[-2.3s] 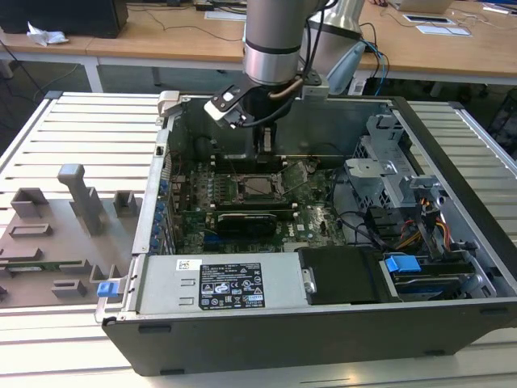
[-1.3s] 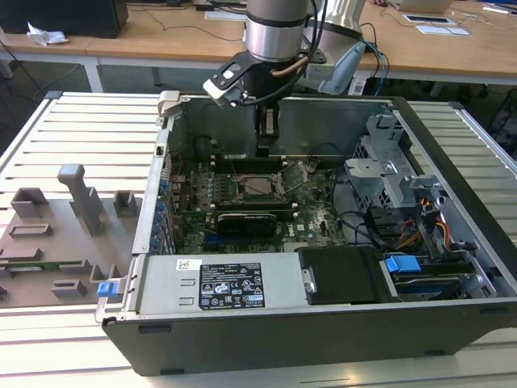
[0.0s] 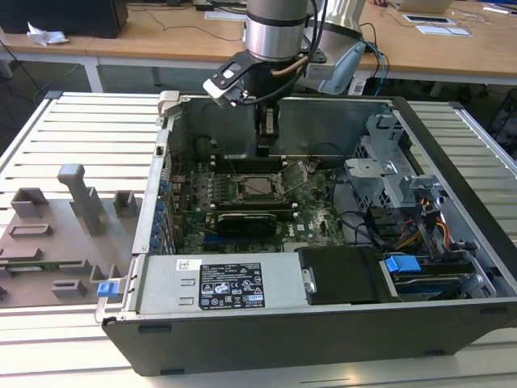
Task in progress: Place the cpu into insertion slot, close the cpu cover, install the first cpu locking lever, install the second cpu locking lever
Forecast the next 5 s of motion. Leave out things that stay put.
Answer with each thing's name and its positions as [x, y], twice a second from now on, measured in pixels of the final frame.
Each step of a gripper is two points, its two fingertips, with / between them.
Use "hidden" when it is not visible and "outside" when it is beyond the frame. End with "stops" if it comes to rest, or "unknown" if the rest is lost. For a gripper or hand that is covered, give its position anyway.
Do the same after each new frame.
gripper: [262, 157]/[262, 157] [269, 157]/[269, 157] [283, 157]/[283, 156] [289, 157]/[289, 156] [301, 156]/[301, 156] [313, 156]/[313, 156] [318, 156]/[318, 156] [321, 159]/[321, 159] [321, 164]/[321, 163] [321, 167]/[321, 167] [320, 171]/[320, 171]

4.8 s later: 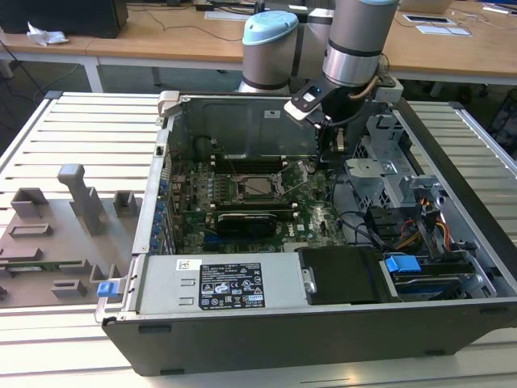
metal cpu socket cover: [292, 178] [292, 178] [292, 178] [290, 177] [288, 176] [286, 175] [284, 175] [281, 174] [279, 174] [276, 174] [273, 174]
gripper: [320, 170]/[320, 170] [318, 173]/[318, 173] [313, 174]/[313, 174] [308, 174]/[308, 174] [304, 174]/[304, 174] [301, 174]/[301, 174] [297, 175]/[297, 174] [292, 175]/[292, 174] [288, 175]/[288, 174] [284, 175]/[284, 175] [281, 175]/[281, 175]

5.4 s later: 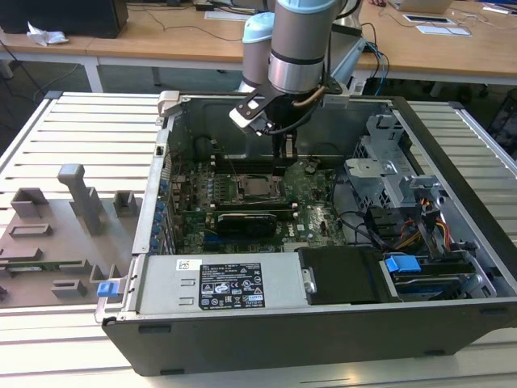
metal cpu socket cover: [271, 175] [268, 176] [266, 177] [264, 178] [263, 180] [262, 181] [261, 183] [260, 184] stops
gripper: [278, 175]/[278, 175] [274, 178]/[274, 177] [270, 178]/[270, 178] [267, 178]/[267, 178] [265, 178]/[265, 178] [263, 179]/[263, 178] [261, 179]/[261, 179] [259, 180]/[259, 179] stops

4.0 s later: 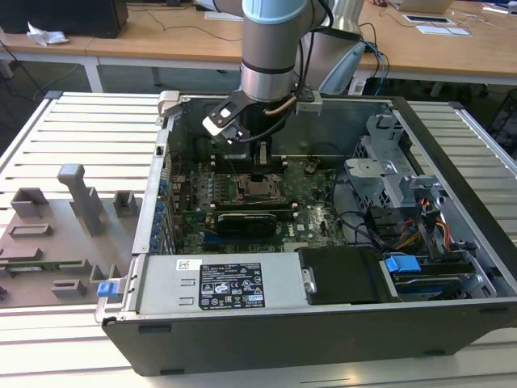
gripper: [257, 181]/[257, 181] [256, 182]/[256, 182] [256, 183]/[256, 183] [256, 184]/[256, 184] [250, 185]/[250, 185] [244, 185]/[244, 185] [240, 186]/[240, 186] [240, 187]/[240, 187] [243, 187]/[243, 187] [246, 187]/[246, 187] [247, 184]/[247, 184]

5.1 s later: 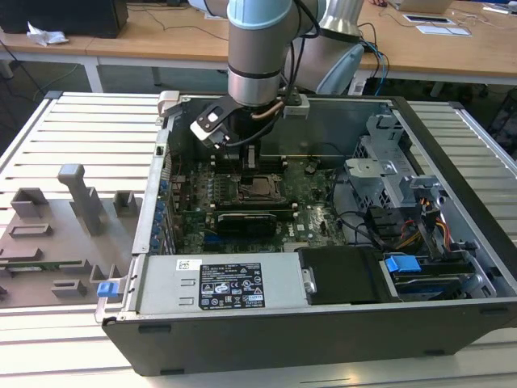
gripper: [247, 184]/[247, 184] [250, 184]/[250, 184] [259, 184]/[259, 184] [263, 183]/[263, 183] [263, 181]/[263, 181] [264, 179]/[264, 179] [264, 178]/[264, 177] [264, 175]/[264, 174] [265, 172]/[265, 172] [265, 169]/[265, 169] [266, 162]/[266, 162]

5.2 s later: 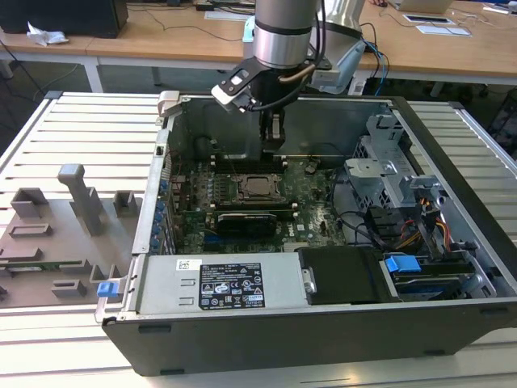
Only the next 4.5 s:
gripper: [266, 161]/[266, 161] [266, 158]/[266, 158] [267, 155]/[267, 155] [267, 152]/[267, 151] [267, 149]/[267, 148] [268, 146]/[268, 146] [268, 142]/[268, 142] stops

